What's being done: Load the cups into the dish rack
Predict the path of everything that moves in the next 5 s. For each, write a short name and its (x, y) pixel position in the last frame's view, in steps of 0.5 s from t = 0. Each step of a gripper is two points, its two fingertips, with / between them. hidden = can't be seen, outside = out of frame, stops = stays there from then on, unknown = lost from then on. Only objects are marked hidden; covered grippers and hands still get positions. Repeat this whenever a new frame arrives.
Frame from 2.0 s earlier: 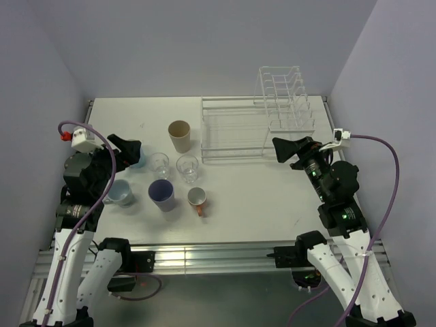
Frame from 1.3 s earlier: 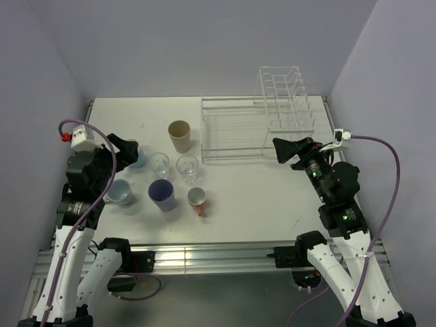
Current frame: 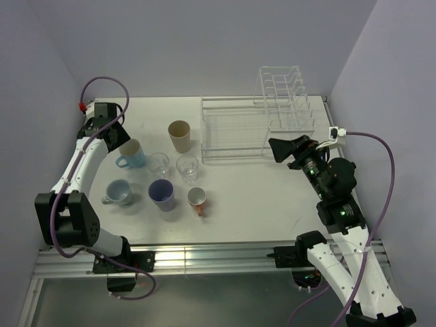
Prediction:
light blue faceted mug: (132, 154) (132, 154) (132, 154) (131, 153) (130, 142) (144, 118) (178, 112) (200, 125) (207, 131) (212, 136) (213, 137)
robot's left gripper: (110, 148)/(122, 140) (114, 155)/(125, 149) (117, 158)/(126, 153) (119, 157)/(120, 156) (121, 151)/(121, 151) (118, 112)/(118, 112) (178, 116)/(178, 116) (192, 121)/(192, 121) (203, 129)/(203, 129) (209, 135)/(209, 135) (210, 136)/(210, 136)
robot's right gripper: (270, 138)/(287, 142) (270, 138)/(287, 142) (270, 138)/(287, 142) (271, 138)/(287, 143) (268, 139)/(285, 143) (259, 135)/(275, 137) (234, 139)/(244, 132) (219, 147)/(228, 133) (211, 147)/(221, 131) stops

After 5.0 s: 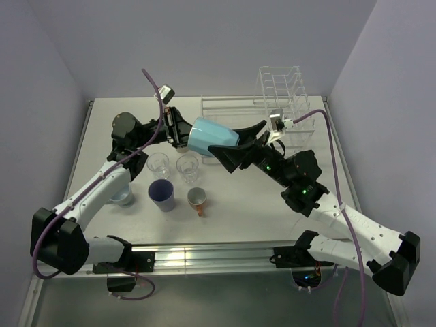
light blue faceted mug: (213, 138) (211, 140) (218, 142) (225, 120) (225, 101) (222, 116) (223, 115) (222, 116) stops
robot's left gripper: (210, 136)/(210, 136) (213, 135)/(212, 134) (211, 130)/(210, 127) (180, 112)/(179, 107) (158, 114)/(165, 108) (154, 126)/(162, 120) (155, 128)/(163, 123) stops
robot's right gripper: (209, 145)/(219, 132) (208, 146)/(218, 134) (216, 147)/(228, 137) (226, 137)/(243, 131) (212, 83)/(234, 84) (215, 115)/(234, 113) (214, 113)/(232, 111) (213, 113)/(232, 111) (212, 115)/(230, 113) (212, 115)/(230, 112) (208, 113)/(229, 110)

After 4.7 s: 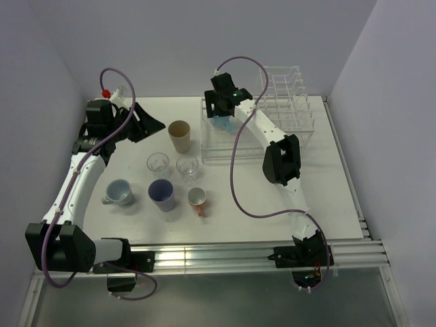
beige tumbler: (180, 136) (180, 136) (180, 136) (180, 136) (179, 137) (179, 125) (186, 111) (194, 114) (198, 121) stops
robot's left gripper: (156, 130)/(164, 125) (156, 130)/(164, 125) (154, 132)/(162, 127) (160, 137)/(168, 133) (164, 139)/(172, 135) (170, 137)/(170, 137) (156, 94)/(156, 94) (182, 116)/(182, 116) (187, 120)/(187, 120) (191, 121)/(191, 121) (192, 120)/(192, 120)
robot's right gripper: (211, 115)/(230, 112) (207, 112)/(227, 109) (209, 105)/(230, 102) (217, 99)/(240, 97) (229, 107)/(254, 105) (232, 114)/(257, 112) (229, 117)/(252, 113) (221, 121)/(237, 112) (218, 128)/(227, 115) (211, 132)/(218, 119) (207, 135)/(215, 125)

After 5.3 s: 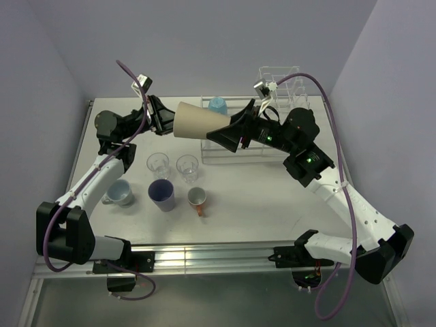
beige tumbler: (201, 121) (210, 118) hidden hidden (241, 99) (243, 103) (243, 105) (244, 105) (245, 107) stops
robot's left gripper: (192, 120)/(192, 120) (187, 112)/(185, 109) (150, 103)/(154, 97) (144, 117)/(152, 111) (146, 126)/(154, 120) (147, 129)/(155, 123) (147, 129)/(155, 123) (147, 129)/(155, 124) (147, 129)/(155, 124) (144, 133)/(153, 127) (137, 152)/(146, 147)
robot's right gripper: (207, 134)/(214, 125) (210, 132)/(220, 123) (231, 94)/(249, 93) (229, 102)/(247, 100) (235, 106)/(253, 104) (234, 116)/(250, 114) (234, 116)/(250, 114) (233, 116)/(251, 113) (233, 115)/(251, 112) (231, 116)/(250, 112) (226, 104)/(249, 101)

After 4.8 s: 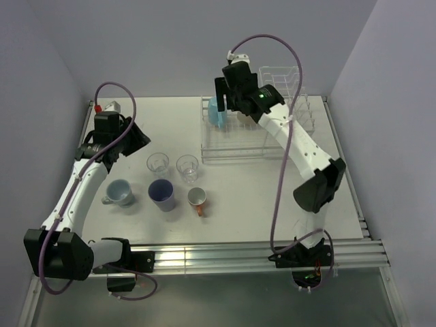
clear glass: (159, 166) (159, 166) (159, 166) (161, 163) (153, 131) (175, 117) (189, 122) (195, 126) (198, 127) stops
robot's left gripper: (140, 145)/(149, 140) (140, 164)/(148, 160) (142, 170)/(150, 167) (149, 164)/(150, 164) (144, 147)/(144, 147) (163, 113)/(163, 113) (180, 120)/(180, 120) (187, 123)/(187, 123) stops
robot's right gripper: (224, 103)/(246, 100) (227, 112)/(250, 109) (228, 114)/(251, 111) (228, 118)/(251, 115) (228, 119)/(251, 115) (222, 125)/(241, 119) (216, 132)/(225, 120) (214, 130)/(215, 118) (204, 136)/(206, 124) stops

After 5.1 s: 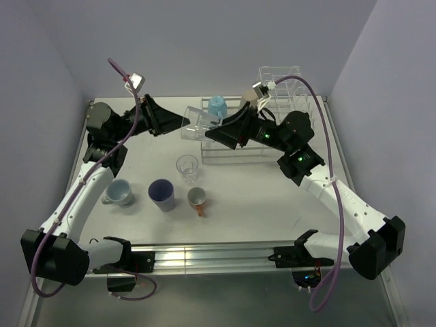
clear glass: (201, 125) (223, 109) (230, 106) (217, 124) stops
robot's left gripper: (189, 120)/(189, 119) (150, 103)/(155, 99) (141, 126)/(149, 121) (142, 137)/(149, 133) (142, 138)/(149, 134) (142, 139)/(150, 134) (142, 139)/(150, 135) (143, 141)/(151, 136) (162, 159)/(171, 156) (172, 170)/(179, 168) (177, 165)/(177, 165)
robot's right gripper: (207, 131)/(210, 125) (223, 111)/(236, 110) (223, 111)/(241, 111) (209, 127)/(226, 124) (209, 132)/(225, 128) (209, 131)/(225, 128) (208, 131)/(225, 127) (208, 131)/(226, 128) (217, 115)/(238, 113) (224, 120)/(246, 117) (228, 122)/(250, 119)

